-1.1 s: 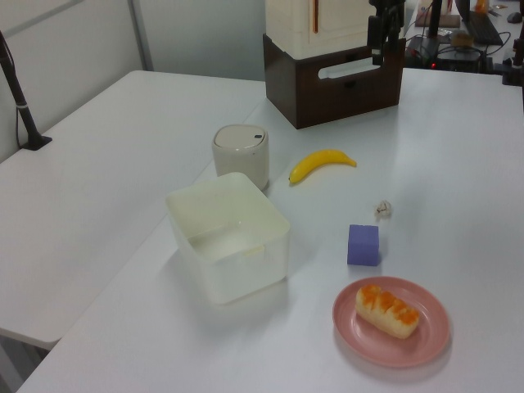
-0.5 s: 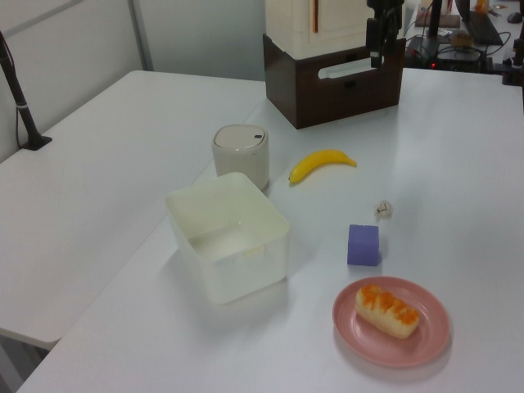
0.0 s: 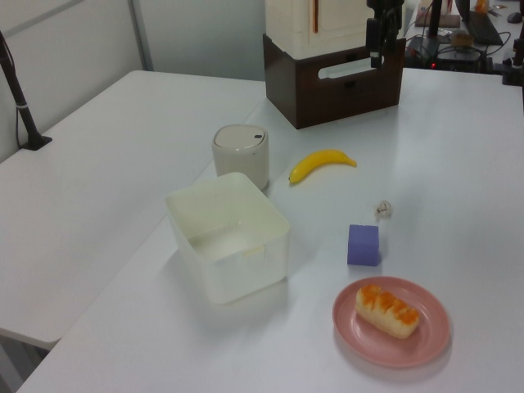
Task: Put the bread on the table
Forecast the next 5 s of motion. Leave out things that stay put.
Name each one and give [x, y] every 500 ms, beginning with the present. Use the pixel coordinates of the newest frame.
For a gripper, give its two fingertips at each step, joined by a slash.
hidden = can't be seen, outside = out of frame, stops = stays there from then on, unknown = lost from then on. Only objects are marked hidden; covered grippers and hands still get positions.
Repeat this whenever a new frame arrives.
bread roll with orange topping: [387, 311] [387, 311] [387, 311] [387, 311] [387, 311] [387, 311] [387, 311] [387, 311] [387, 311] [386, 312] [377, 288]
gripper: [390, 55]/[376, 69] [390, 55]/[376, 69] [390, 55]/[376, 69] [390, 58]/[376, 72] [385, 79]/[371, 95] [377, 143]/[359, 164] [377, 210]/[357, 232] [387, 246]/[367, 271] [395, 285]/[379, 315] [391, 301]/[378, 328] [381, 291]/[371, 311]

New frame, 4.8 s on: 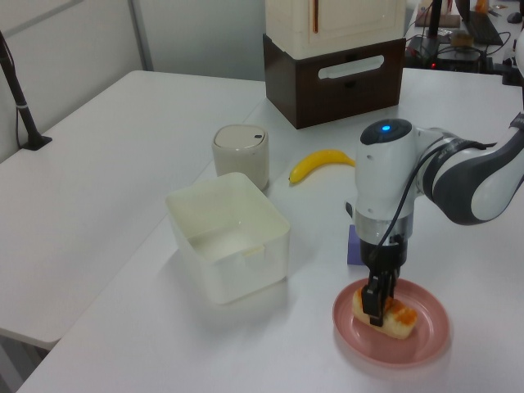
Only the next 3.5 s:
bread roll with orange topping: [384, 313] [369, 257] [346, 176] [351, 175] [362, 167] [368, 162] stops
gripper: [387, 302]/[376, 324] [371, 249]/[360, 267] [349, 165]/[337, 179] [345, 160]/[330, 174] [343, 152]/[324, 168] [356, 119]/[339, 136] [367, 80]/[352, 95] [379, 73]/[365, 88]

